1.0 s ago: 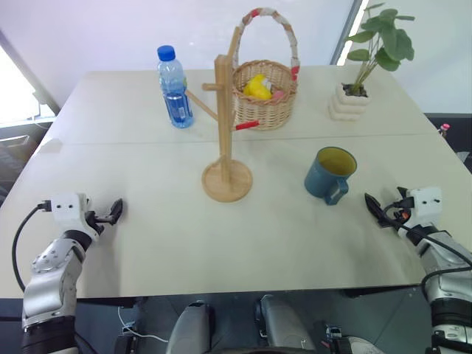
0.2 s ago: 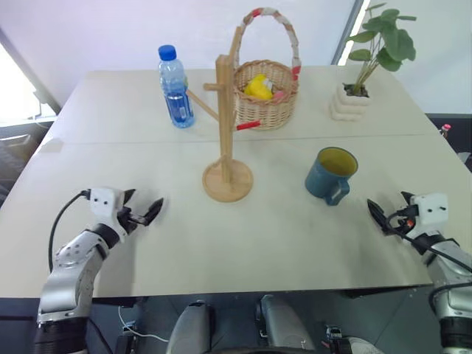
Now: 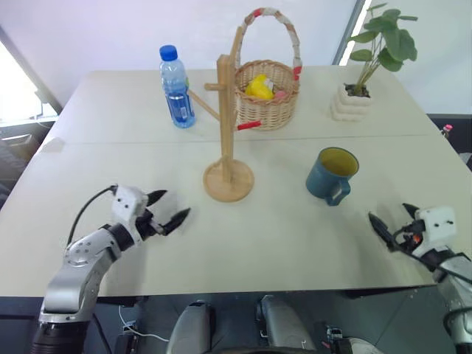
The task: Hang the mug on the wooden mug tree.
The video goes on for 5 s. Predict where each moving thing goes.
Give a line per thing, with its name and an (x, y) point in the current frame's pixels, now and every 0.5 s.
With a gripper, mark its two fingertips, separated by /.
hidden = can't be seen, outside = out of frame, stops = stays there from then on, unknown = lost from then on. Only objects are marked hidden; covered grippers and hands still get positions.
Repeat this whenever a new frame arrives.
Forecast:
blue mug with yellow-green interior: (330, 174) (330, 174) (332, 174) (341, 173) (341, 173) (341, 173) (322, 175) (291, 177) (265, 160) (250, 149) (243, 147)
left gripper: (167, 190)/(190, 208) (228, 201)/(245, 231) (248, 206)/(262, 240) (249, 206)/(263, 239) (250, 203)/(265, 237) (253, 200)/(267, 235) (245, 197)/(260, 231) (231, 193)/(248, 224) (218, 183)/(236, 212) (206, 173)/(225, 201) (204, 167)/(223, 195)
right gripper: (369, 213)/(403, 204) (332, 224)/(356, 210) (326, 201)/(329, 199) (350, 195)/(354, 193) (354, 194)/(368, 191) (353, 192)/(379, 189) (335, 180)/(356, 177) (306, 161)/(314, 156) (281, 134)/(283, 128) (261, 122)/(263, 117) (252, 122)/(254, 117)

